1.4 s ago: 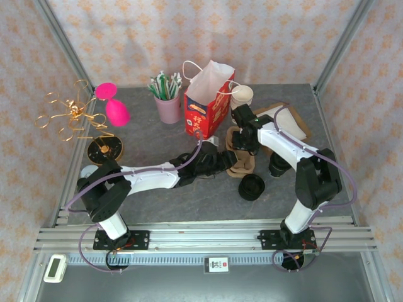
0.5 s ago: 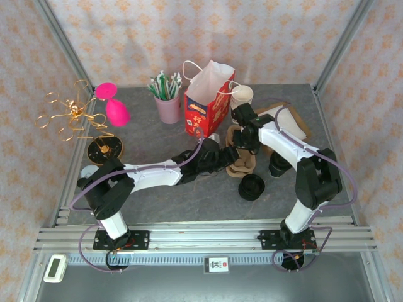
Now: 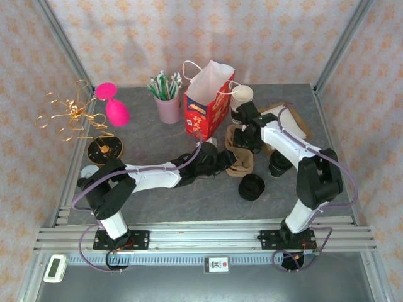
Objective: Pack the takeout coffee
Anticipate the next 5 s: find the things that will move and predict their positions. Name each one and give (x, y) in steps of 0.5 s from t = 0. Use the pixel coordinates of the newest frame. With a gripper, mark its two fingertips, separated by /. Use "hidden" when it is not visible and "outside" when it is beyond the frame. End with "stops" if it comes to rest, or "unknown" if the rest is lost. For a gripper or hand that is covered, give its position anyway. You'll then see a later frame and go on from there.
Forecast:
red paper bag: (208, 102) (208, 102) (208, 102) (208, 102) (208, 102) (208, 102) (205, 102) (201, 111) (195, 128) (192, 139) (193, 137)
brown pulp cup carrier: (239, 151) (242, 146) (245, 142) (247, 139) (247, 138) (247, 138) (248, 138) (249, 137) (250, 134) (252, 129) (250, 121)
robot's left gripper: (227, 163)/(235, 158) (225, 162)/(234, 156) (206, 143)/(216, 138) (172, 87)/(187, 84) (180, 76)/(195, 78) (183, 81)/(194, 82) (189, 84)/(190, 84) (183, 96)/(183, 96) (178, 118)/(178, 118) (173, 136)/(178, 134) (160, 127)/(172, 123)
robot's right gripper: (238, 145)/(243, 146) (240, 143)/(246, 144) (244, 138)/(250, 139) (246, 136)/(252, 137) (246, 134)/(252, 135) (246, 134)/(252, 135) (246, 134)/(252, 135) (247, 131)/(253, 132) (249, 130)/(255, 131) (250, 125)/(256, 126) (249, 117)/(256, 118)

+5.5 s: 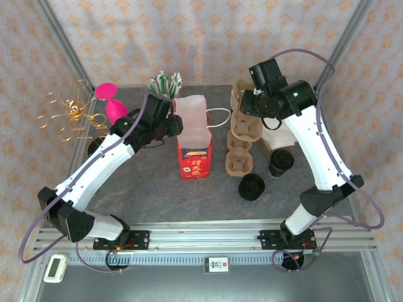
brown pulp cup carrier: (246, 111) (232, 104) (211, 111) (197, 116) (198, 122) (202, 123) (200, 126) (199, 128) (198, 132) (198, 136) (195, 141)
robot's left gripper: (169, 125)/(178, 124) (175, 121)/(176, 121) (170, 122)/(177, 120) (177, 122)/(178, 122) (176, 120)/(176, 120) (184, 122)/(185, 121) (182, 121)/(182, 121) (183, 121)/(183, 121) (182, 121)/(183, 121) (182, 122)/(182, 122) (182, 124)/(182, 124)
robot's right gripper: (245, 106)/(251, 107) (230, 101)/(235, 102) (210, 107)/(214, 108) (196, 112)/(200, 113) (199, 118)/(203, 119) (203, 118)/(207, 119) (207, 124)/(210, 125) (203, 126)/(205, 127) (199, 127)/(202, 128) (202, 133)/(204, 134) (199, 130)/(203, 131)

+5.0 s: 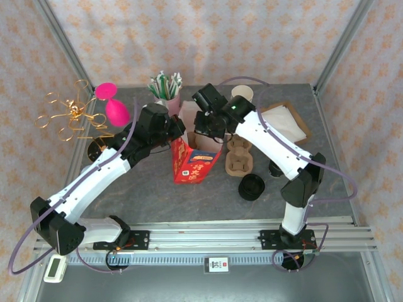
red paper bag: (196, 143) (193, 144) (191, 145) (190, 146) (189, 146) (188, 145) (188, 143) stops
brown pulp cup carrier: (195, 141) (192, 142) (191, 143) (189, 143) (187, 142) (187, 143) (188, 144) (188, 146) (188, 147) (189, 149) (189, 151)
robot's left gripper: (182, 125)/(182, 124) (177, 127)/(177, 127) (174, 130)/(176, 129) (168, 133)/(174, 130) (163, 136)/(171, 131) (164, 137)/(170, 134) (169, 134)/(169, 134) stops
robot's right gripper: (199, 130)/(203, 131) (195, 136)/(200, 137) (193, 137)/(199, 138) (191, 139)/(198, 139) (192, 139)/(199, 140) (185, 135)/(192, 135) (183, 137)/(190, 137) (186, 141)/(190, 140) (187, 144)/(189, 143) (188, 144)/(197, 142) (188, 148)/(195, 146)

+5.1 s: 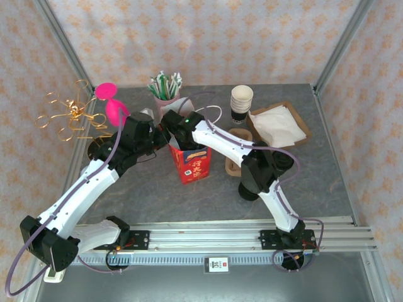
robot's right gripper: (187, 149)/(194, 147) (182, 145)/(190, 144) (184, 150)/(192, 148) (182, 142)/(191, 141) (186, 147)/(195, 145) (178, 144)/(187, 143) (179, 142)/(191, 139) (182, 140)/(192, 138) (181, 140)/(193, 138) (178, 136)/(193, 133) (175, 134)/(192, 131)

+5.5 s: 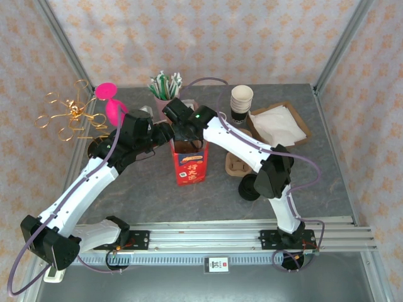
robot's right gripper: (178, 135)/(191, 133) (178, 137)/(193, 135) (180, 139)/(193, 137) (181, 140)/(192, 138) (182, 145)/(192, 144) (181, 149)/(190, 147) (176, 144)/(186, 143) (182, 147)/(191, 146) (176, 146)/(188, 145) (175, 142)/(191, 140) (173, 132)/(187, 131)

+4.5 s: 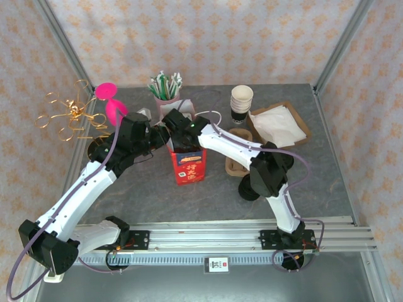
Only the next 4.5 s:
robot's left gripper: (163, 135)/(167, 133) (163, 135)/(167, 132) (161, 132)/(168, 129) (156, 127)/(166, 121) (176, 127)/(187, 124) (187, 130)/(199, 130) (186, 130)/(198, 130) (183, 129)/(196, 128) (182, 128)/(195, 128) (178, 129)/(192, 128)
robot's right gripper: (176, 142)/(191, 140) (173, 132)/(187, 131) (175, 125)/(186, 124) (180, 113)/(190, 113) (248, 111)/(261, 116) (280, 150)/(296, 161) (276, 153)/(294, 164) (275, 151)/(293, 160) (275, 154)/(292, 162) (276, 155)/(292, 162)

